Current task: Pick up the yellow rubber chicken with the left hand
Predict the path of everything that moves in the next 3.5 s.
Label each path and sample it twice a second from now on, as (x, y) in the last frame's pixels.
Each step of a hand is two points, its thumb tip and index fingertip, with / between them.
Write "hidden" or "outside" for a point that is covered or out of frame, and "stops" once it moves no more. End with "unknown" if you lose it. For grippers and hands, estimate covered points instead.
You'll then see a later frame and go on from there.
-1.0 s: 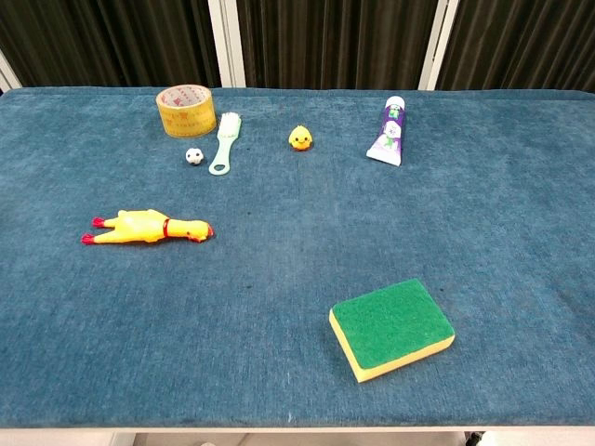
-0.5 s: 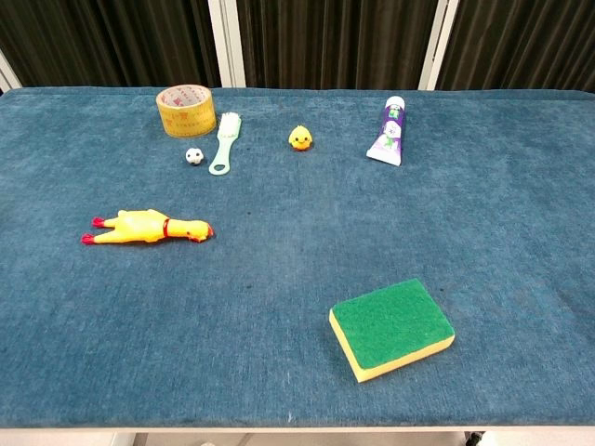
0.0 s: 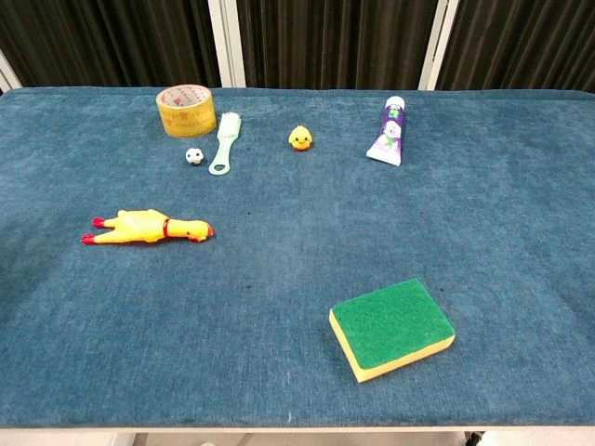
yellow rubber chicken: (149, 228) (149, 228) (149, 228) (148, 228) (147, 230) (140, 221) (116, 172) hidden
left robot hand: outside (125, 231)/(161, 129) (137, 236)/(168, 167) (130, 234)/(154, 188) (134, 241)/(153, 204) (130, 230)/(141, 204) (109, 179)/(113, 155) outside

